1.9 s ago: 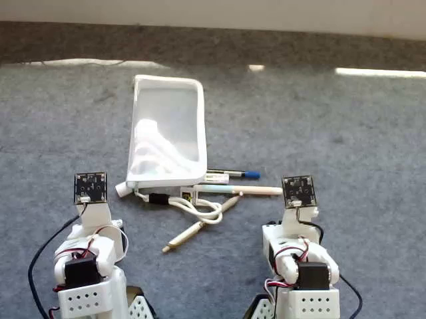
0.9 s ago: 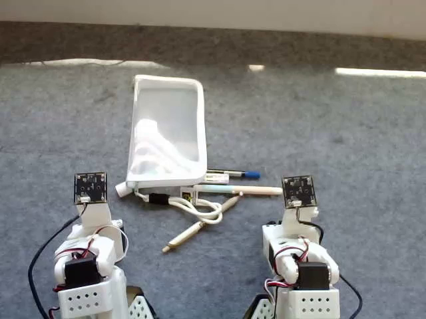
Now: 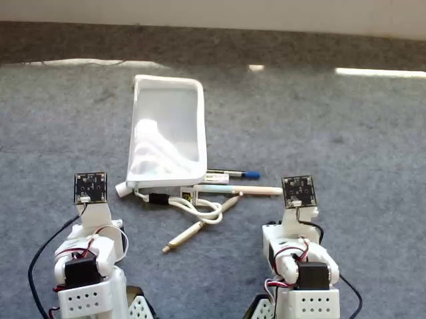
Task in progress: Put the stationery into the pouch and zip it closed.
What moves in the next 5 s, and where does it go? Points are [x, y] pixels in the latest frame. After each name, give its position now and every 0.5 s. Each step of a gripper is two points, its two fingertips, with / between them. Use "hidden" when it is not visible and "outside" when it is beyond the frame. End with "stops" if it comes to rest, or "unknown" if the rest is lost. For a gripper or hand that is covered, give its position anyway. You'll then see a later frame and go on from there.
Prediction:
translucent white zipper pouch: [167, 132] [167, 132] [167, 132] [167, 132] [167, 132] [167, 132] [167, 132] [167, 130] [167, 126] [170, 128] [177, 128]
left gripper: [106, 213]/[112, 213] [106, 213]/[112, 213] [95, 205]/[100, 204] [89, 206]/[94, 205] [82, 207]/[88, 205] [77, 207]/[83, 206] [77, 207]/[83, 206] [73, 208]/[79, 207] [71, 209]/[76, 207] [71, 207]/[80, 205] [79, 199]/[105, 196]
right gripper: [279, 222]/[284, 221] [279, 222]/[284, 221] [279, 222]/[284, 221] [251, 213]/[258, 210] [223, 205]/[231, 199] [190, 199]/[201, 187] [160, 202]/[176, 183] [153, 205]/[169, 186] [153, 204]/[166, 189] [157, 199]/[163, 191] [161, 189]/[167, 182]

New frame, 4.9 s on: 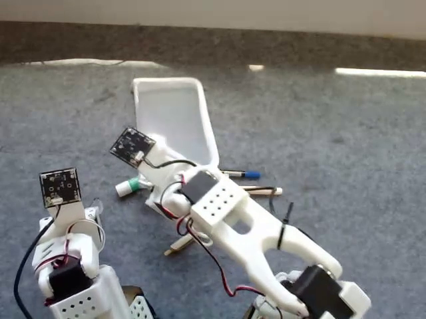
translucent white zipper pouch: [176, 128] [180, 128] [183, 130] [182, 130] [178, 130] [160, 135] [162, 134] [173, 132] [184, 142] [192, 151] [163, 152]
left gripper: [75, 201]/[98, 198] [98, 191]/[134, 189] [116, 181]/[160, 183] [120, 173]/[158, 171] [123, 171]/[149, 169] [107, 169]/[113, 169] [105, 165]/[111, 165] [124, 165]/[130, 164] [127, 169]/[134, 169] [134, 173]/[140, 173] [112, 178]/[118, 177]
right gripper: [160, 190]/[166, 183] [166, 185]/[172, 178] [170, 181]/[176, 175] [170, 183]/[176, 176] [172, 193]/[178, 186] [180, 179]/[188, 173] [190, 167]/[204, 157] [194, 169]/[208, 159] [188, 185]/[201, 175] [188, 190]/[202, 179] [190, 188]/[217, 163]

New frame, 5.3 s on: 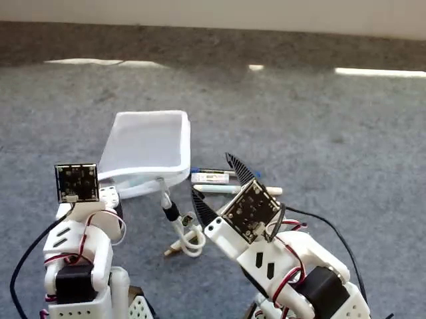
translucent white zipper pouch: [145, 153] [105, 152] [101, 153] stops
white eraser: [210, 178] [210, 178] hidden hidden hidden hidden hidden hidden hidden hidden [205, 152]
cream pen: [204, 226] [204, 226] [204, 226] [204, 226] [204, 226] [203, 227] [201, 230] [199, 233] [200, 237] stops
pastel blue and pink pen: [238, 190] [238, 190] [238, 190] [238, 190] [238, 190] [237, 192] [237, 200] [237, 207] stops
left gripper: [99, 180]/[104, 179] [66, 182]/[72, 180] stops
right gripper: [192, 187]/[226, 153] [192, 187]/[226, 153] [193, 193]/[223, 161] [198, 199]/[225, 169] [204, 197]/[227, 169] [207, 196]/[227, 170] [209, 196]/[226, 171] [212, 194]/[225, 173] [214, 184]/[222, 172] [210, 172]/[221, 161] [201, 158]/[214, 150]

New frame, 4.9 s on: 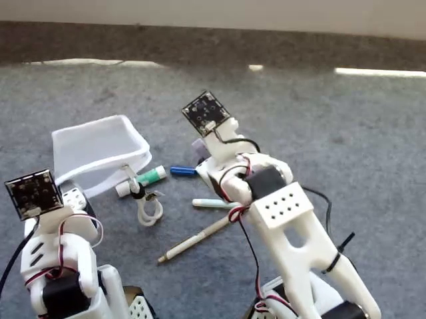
translucent white zipper pouch: [100, 155] [105, 150] [108, 149] [106, 138] [104, 136] [103, 136] [100, 138] [101, 138] stops
white eraser: [205, 153] [206, 148] [207, 144] [178, 135] [133, 95] [109, 88] [96, 96] [97, 104] [88, 126] [89, 124] [81, 126]
left gripper: [63, 182]/[69, 180] [64, 172]/[70, 170] [63, 154]/[69, 152] [59, 140]/[66, 138] [57, 138]/[64, 136] stops
right gripper: [202, 159]/[214, 151] [201, 155]/[215, 147] [200, 150]/[216, 145] [172, 140]/[188, 135] [125, 100]/[143, 92] [101, 92]/[119, 84] [89, 100]/[105, 92] [89, 108]/[105, 100] [81, 132]/[96, 121] [83, 130]/[101, 113] [88, 122]/[111, 99]

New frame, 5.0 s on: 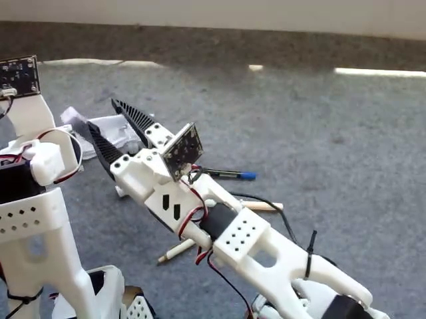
translucent white zipper pouch: [104, 136] [106, 140] [105, 136] [104, 134] [103, 134] [102, 134] [89, 131] [70, 130] [54, 131] [50, 131] [50, 131]
left gripper: [58, 137]/[65, 135] [59, 137]/[65, 135] [58, 137]/[65, 135] [58, 136]/[64, 134] [57, 136]/[64, 134] [57, 136]/[63, 134] [44, 137]/[50, 135] [25, 141]/[31, 138] [8, 146]/[14, 142] [5, 147]/[11, 143] [5, 147]/[11, 143]
right gripper: [88, 122]/[111, 99] [99, 142]/[111, 129] [88, 139]/[92, 135] [90, 126]/[94, 123] [93, 126]/[97, 122] [87, 134]/[91, 130] [97, 135]/[102, 131] [118, 147]/[126, 141] [135, 171]/[150, 162] [141, 178]/[167, 171] [141, 177]/[176, 176]

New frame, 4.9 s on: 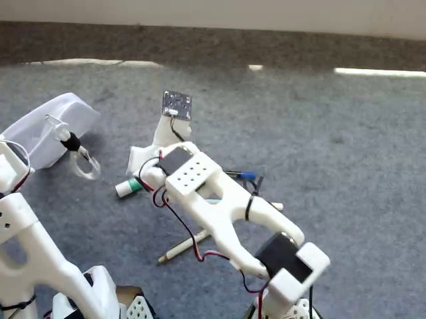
translucent white zipper pouch: [50, 131] [50, 131] [50, 131] [50, 131] [54, 131] [69, 132] [96, 136] [112, 138] [113, 139] [115, 140] [116, 142]
green and white glue stick: [140, 181] [140, 181] [144, 184] [147, 185] [155, 183] [165, 176] [172, 171] [180, 162] [184, 168] [189, 174] [193, 178]
left gripper: [5, 147]/[11, 143] [5, 148]/[11, 144] [5, 147]/[11, 143] [5, 147]/[11, 143] [10, 144]/[16, 140] [26, 140]/[33, 136] [52, 138]/[59, 135] [65, 138]/[71, 136] [66, 139]/[73, 137] stops
right gripper: [141, 178]/[177, 175] [138, 175]/[172, 179] [144, 174]/[162, 178] [145, 173]/[160, 178] [152, 169]/[167, 173] [160, 160]/[175, 163] [166, 154]/[182, 157] [174, 146]/[190, 149] [177, 153]/[195, 155] [181, 160]/[199, 160] [183, 165]/[203, 165]

